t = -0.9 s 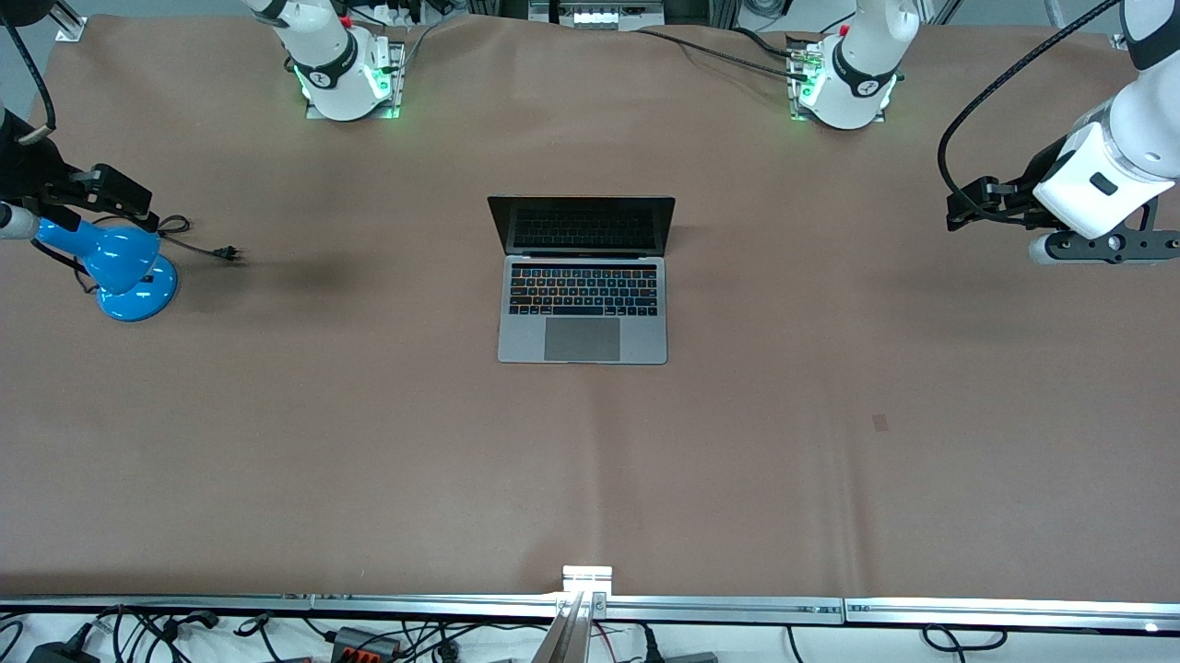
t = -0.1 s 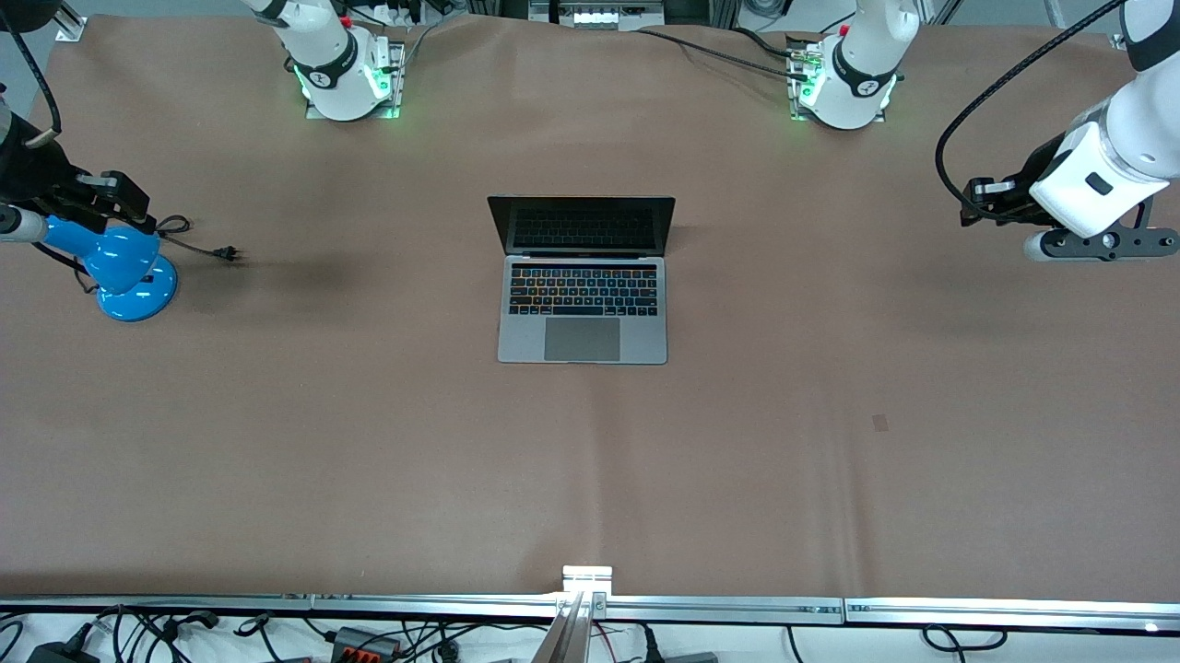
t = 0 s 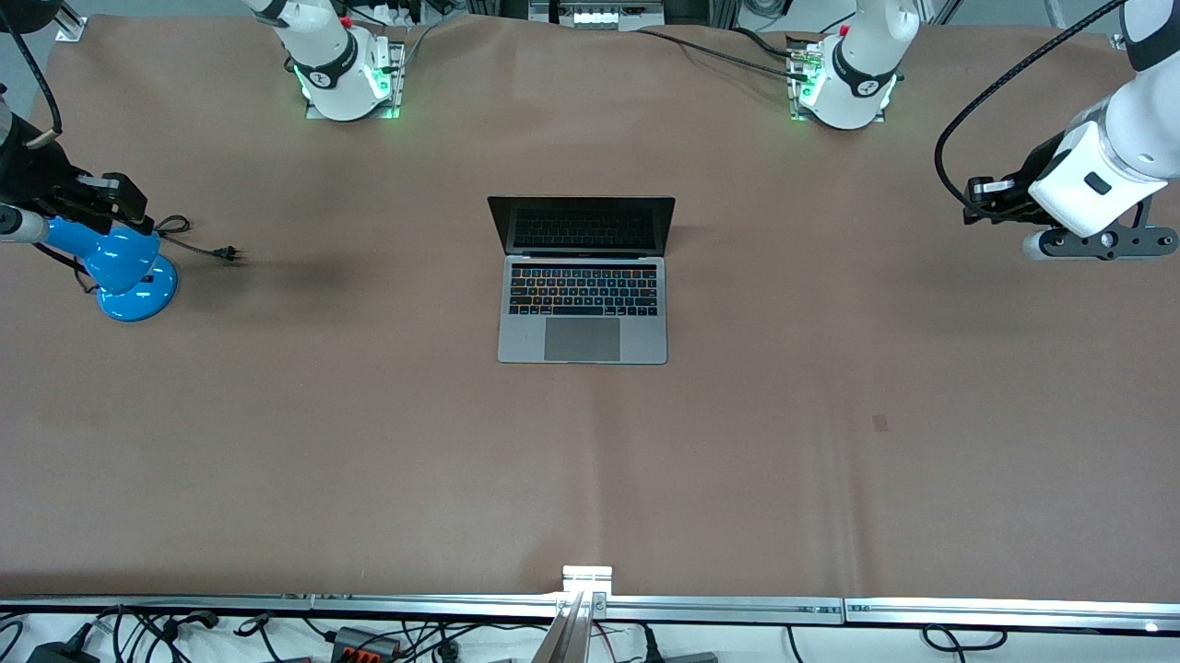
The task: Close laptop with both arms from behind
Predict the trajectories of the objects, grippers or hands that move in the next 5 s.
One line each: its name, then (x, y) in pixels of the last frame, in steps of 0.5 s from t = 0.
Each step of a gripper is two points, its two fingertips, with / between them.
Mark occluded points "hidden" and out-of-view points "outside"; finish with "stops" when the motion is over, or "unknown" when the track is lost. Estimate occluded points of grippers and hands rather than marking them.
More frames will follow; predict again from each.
silver laptop: (583, 280) (583, 280) (583, 280) (583, 280) (583, 280) (583, 281) (583, 287) (583, 300) (583, 308) stops
robot's left gripper: (965, 217)/(994, 217) (928, 187)/(929, 187) (789, 153)/(790, 153) (686, 142)/(687, 142) (658, 167)/(659, 167) (649, 191)/(650, 191) (652, 213)/(653, 213) (655, 236)/(655, 236) (658, 263)/(658, 263) (662, 292)/(663, 292) (656, 310)/(657, 310)
robot's right gripper: (110, 228)/(150, 229) (141, 225)/(142, 225) (268, 207)/(269, 207) (401, 163)/(402, 162) (495, 148)/(496, 148) (508, 161)/(508, 161) (513, 186)/(514, 186) (516, 217)/(517, 217) (518, 259)/(518, 259) (515, 302)/(516, 302) (521, 336)/(521, 336)

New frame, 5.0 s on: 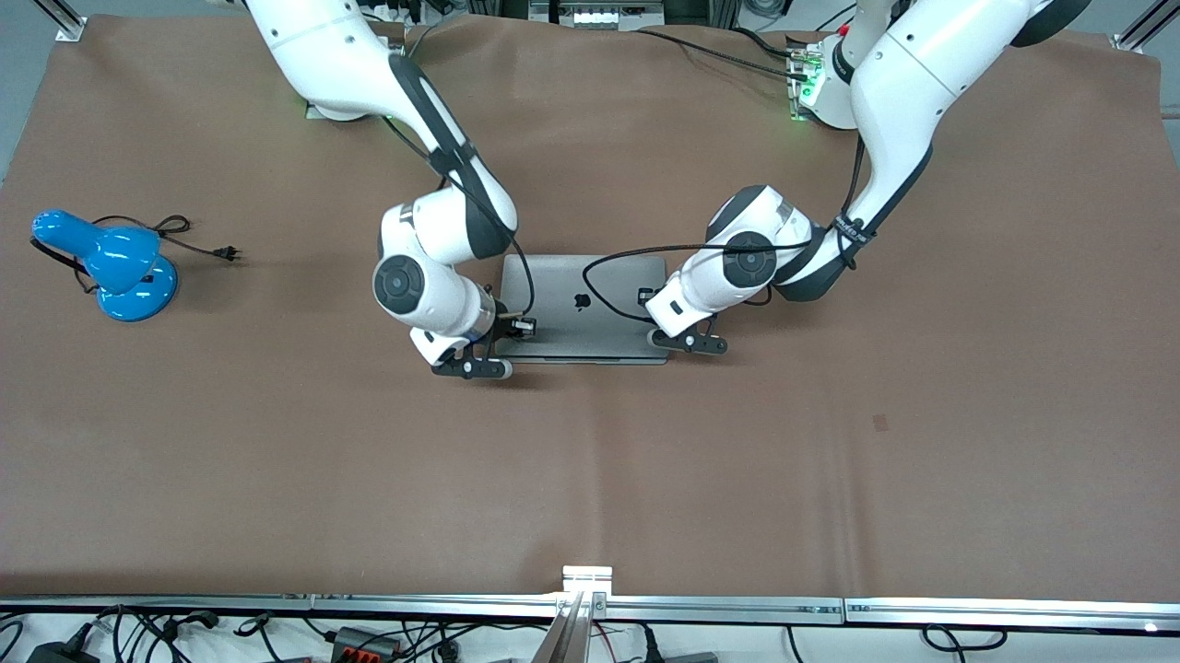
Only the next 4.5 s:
robot's left gripper: (656, 310)/(657, 310) (650, 315)/(650, 315) (673, 320)/(673, 320) (747, 304)/(748, 304) (907, 264)/(908, 264) (966, 224)/(1008, 225) (951, 219)/(1023, 219) (965, 237)/(1037, 234) stops
robot's right gripper: (521, 336)/(521, 336) (520, 342)/(521, 342) (511, 357)/(511, 357) (437, 358)/(438, 358) (308, 310)/(317, 310) (199, 294)/(258, 297) (107, 309)/(177, 313) (65, 296)/(137, 300) (83, 265)/(153, 268) (86, 233)/(156, 236)

